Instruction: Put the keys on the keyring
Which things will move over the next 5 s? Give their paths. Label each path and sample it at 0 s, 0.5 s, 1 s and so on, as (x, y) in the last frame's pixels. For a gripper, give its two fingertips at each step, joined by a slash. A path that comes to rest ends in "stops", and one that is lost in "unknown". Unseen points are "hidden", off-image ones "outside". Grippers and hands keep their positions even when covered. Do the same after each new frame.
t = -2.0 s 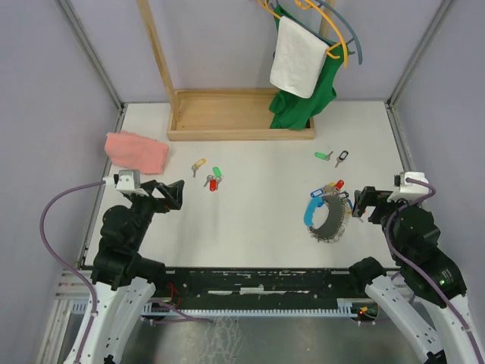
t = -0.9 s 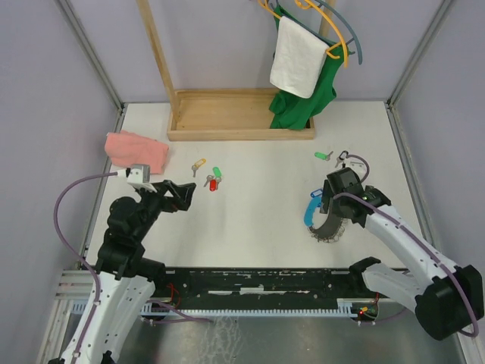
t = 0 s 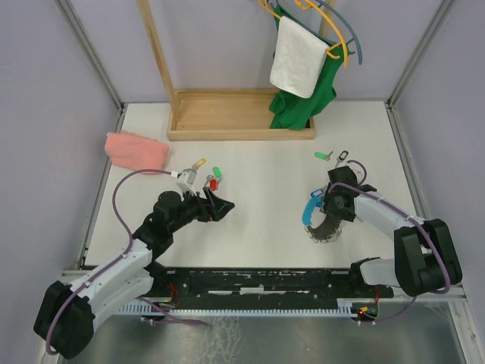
large keyring with blue handle: (324, 216) (291, 216) (271, 215) (265, 213) (258, 203) (245, 187) (236, 181) (235, 182) (236, 184) stops
robot's left gripper: (218, 203)/(233, 204) (232, 217)/(248, 219) (238, 211)/(252, 211) (253, 209)/(257, 209) (252, 199)/(252, 199) (236, 184)/(236, 184) (229, 178)/(229, 178) (229, 177)/(229, 177) (230, 180)/(230, 180) stops
robot's right gripper: (326, 212)/(342, 217) (293, 208)/(307, 210) (274, 209)/(287, 209) (269, 207)/(281, 206) (265, 197)/(282, 194) (268, 195)/(286, 183) (260, 202)/(271, 184) (252, 199)/(256, 190) (250, 194)/(251, 192) (250, 189)/(251, 187) (248, 192)/(251, 186)

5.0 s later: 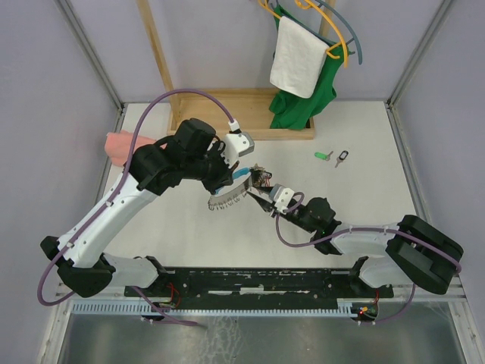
large keyring with blue handle: (236, 187) (236, 187) (238, 188) (245, 198) (250, 213) (258, 225) (253, 223) (251, 224) stops
robot's left gripper: (232, 182)/(232, 182) (232, 182)/(232, 182) (232, 182)/(232, 182) (235, 192)/(235, 192) (235, 207)/(238, 208) (226, 205)/(234, 209) (238, 199)/(245, 207) (249, 205)/(253, 214) (252, 207)/(254, 214) (255, 208)/(256, 211) (252, 208)/(252, 208)
robot's right gripper: (248, 192)/(251, 186) (249, 189)/(251, 186) (253, 186)/(253, 186) (259, 196)/(259, 196) (268, 209)/(268, 209) (265, 207)/(265, 207) (259, 205)/(259, 205) (257, 206)/(257, 206) stops

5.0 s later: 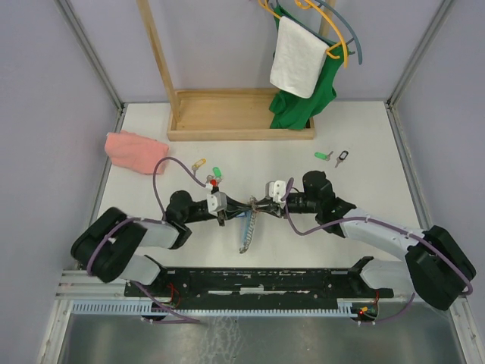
large keyring with blue handle: (248, 225) (254, 220) (255, 221) (255, 223) (254, 226) (254, 227) (257, 221) (258, 225) stops
robot's left gripper: (252, 207)/(252, 207) (247, 204)/(247, 204) (248, 204)/(248, 204) (248, 205)/(248, 205) (248, 206)/(248, 206) (248, 206)/(248, 206) (234, 181)/(242, 190) (212, 167)/(226, 171) (208, 174)/(217, 175) stops

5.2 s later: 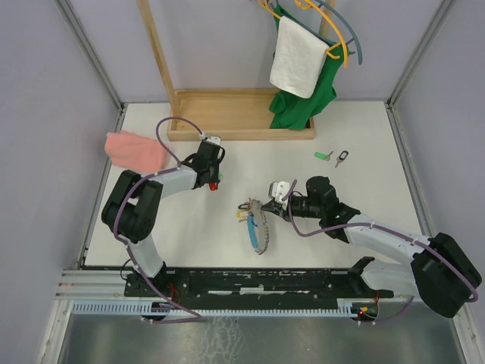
key with red tag: (211, 183) (209, 190) (209, 213) (221, 229) (221, 229) (222, 230) (224, 231) (224, 231) (229, 229) (236, 227) (238, 231)
robot's left gripper: (211, 177)/(212, 177) (206, 175)/(206, 175) (208, 211)/(208, 211) (221, 215)/(228, 212) (209, 220)/(216, 217) (214, 227)/(217, 226) (213, 225)/(224, 222) (215, 229)/(227, 229) (219, 227)/(225, 226) (228, 221)/(231, 220) (233, 230)/(241, 228)

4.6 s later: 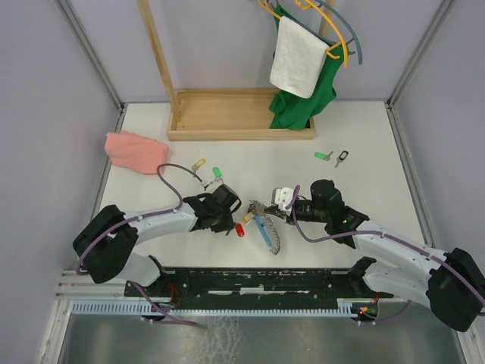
key with red tag: (236, 229) (239, 232) (241, 234) (241, 234) (241, 234) (241, 234) (241, 233) (241, 231) (243, 212) (243, 203) (245, 208)
robot's left gripper: (228, 227)/(232, 226) (232, 223)/(240, 222) (234, 222)/(239, 224) (237, 225)/(240, 226) (237, 228)/(239, 229) (238, 227)/(240, 228) (239, 227)/(240, 228) (240, 225)/(240, 225) (242, 205)/(242, 205) (241, 197)/(241, 197) (243, 204)/(243, 204)

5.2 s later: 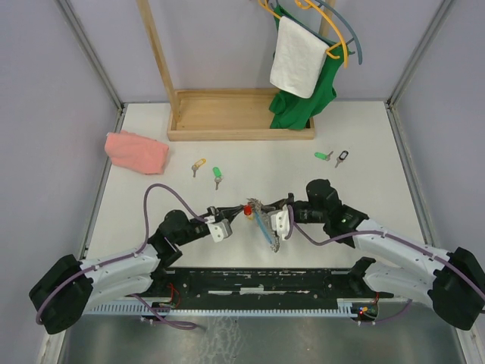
key with red tag: (246, 210) (247, 214) (249, 217) (246, 215) (236, 209) (234, 216) (234, 210) (247, 209) (251, 214) stops
robot's left gripper: (244, 207)/(244, 207) (246, 211)/(246, 211) (248, 215)/(248, 215) (249, 209)/(249, 209) (238, 204)/(238, 204) (230, 213)/(230, 213) (235, 204)/(235, 204) (245, 207)/(245, 207) (252, 213)/(252, 213) (256, 211)/(256, 211) (257, 213)/(257, 213)

